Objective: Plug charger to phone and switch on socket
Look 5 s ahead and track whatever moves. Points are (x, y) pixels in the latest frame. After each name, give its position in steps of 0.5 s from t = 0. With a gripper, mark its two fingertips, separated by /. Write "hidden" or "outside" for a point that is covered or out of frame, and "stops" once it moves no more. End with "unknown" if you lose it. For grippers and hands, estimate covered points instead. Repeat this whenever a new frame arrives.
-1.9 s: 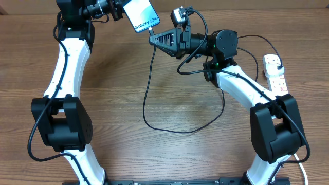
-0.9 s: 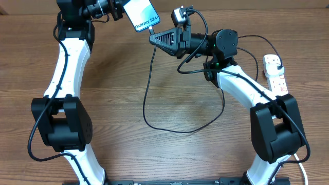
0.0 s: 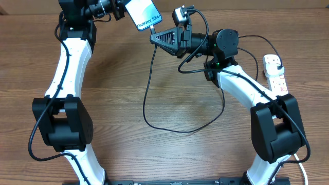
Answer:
Galaxy S24+ smartphone: (142, 10) (142, 12) (142, 15) (142, 17) (143, 18) (142, 19) (140, 22) (137, 23) (136, 24) (138, 27) (151, 44)
robot's left gripper: outside outside outside outside outside outside (149, 3)/(149, 3) (141, 1)/(141, 1) (141, 3)/(141, 3) (143, 8)/(143, 7) (158, 30)/(158, 29)
robot's right gripper: (153, 39)/(153, 39) (153, 40)/(153, 40) (152, 42)/(152, 42) (152, 44)/(152, 44) (152, 46)/(152, 46) (152, 44)/(152, 45) (155, 32)/(151, 43) (173, 20)/(170, 37) (174, 42)/(179, 59) (189, 53)/(200, 70) (209, 44)/(225, 58)

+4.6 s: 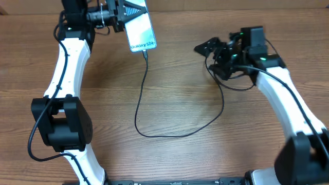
Galaxy S24+ smartphone: (139, 28) (155, 49) (168, 67) (170, 72) (171, 77) (173, 82) (173, 84) (172, 89) (172, 89) (171, 91) (171, 93)
robot's left gripper: (146, 12)/(146, 12) (162, 39)/(162, 38) (175, 59)/(175, 59) (176, 70)/(176, 70) (175, 73)/(175, 72) (175, 72)/(175, 72) (174, 75)/(174, 75) (173, 80)/(173, 80) (173, 80)/(173, 80) (172, 83)/(172, 83) (171, 87)/(172, 86)
robot's right gripper: (197, 50)/(210, 66) (211, 43)/(228, 57) (213, 47)/(230, 60) (214, 50)/(232, 63) stops

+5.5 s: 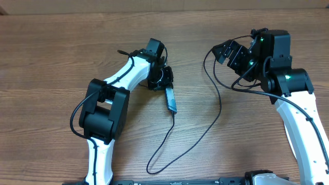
Galaxy S24+ smartphone: (170, 96) (170, 96) (170, 96) (170, 96) (171, 96) (173, 95) (177, 95) stops
robot's left gripper: (171, 87)/(172, 86) (170, 87)/(172, 86) (170, 88)/(173, 86) (169, 88)/(173, 87) (169, 89)/(175, 86) (168, 89)/(177, 86) (168, 90)/(178, 86) (163, 91)/(177, 85) (160, 90)/(175, 86) (140, 74)/(159, 71) (120, 67)/(142, 64)

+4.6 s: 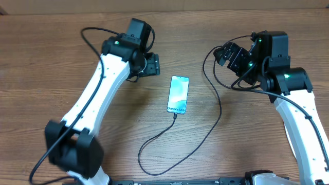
robot's left gripper: (136, 72)/(155, 69) (114, 68)/(142, 64) (111, 69)/(142, 65) stops
robot's right gripper: (216, 53)/(235, 67) (216, 54)/(235, 68) (216, 54)/(235, 68) (238, 54)/(257, 71) (289, 57)/(307, 77) (287, 63)/(304, 80) (292, 56)/(309, 71) (284, 61)/(301, 74) (282, 59)/(298, 71) (279, 59)/(296, 71) (279, 59)/(295, 71)

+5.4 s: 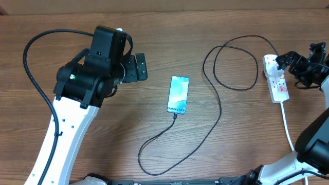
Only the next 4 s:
robot's right gripper: (277, 59)/(294, 71) (269, 63)/(285, 74) (269, 63)/(286, 74) (270, 63)/(286, 74) (267, 65)/(283, 76) stops

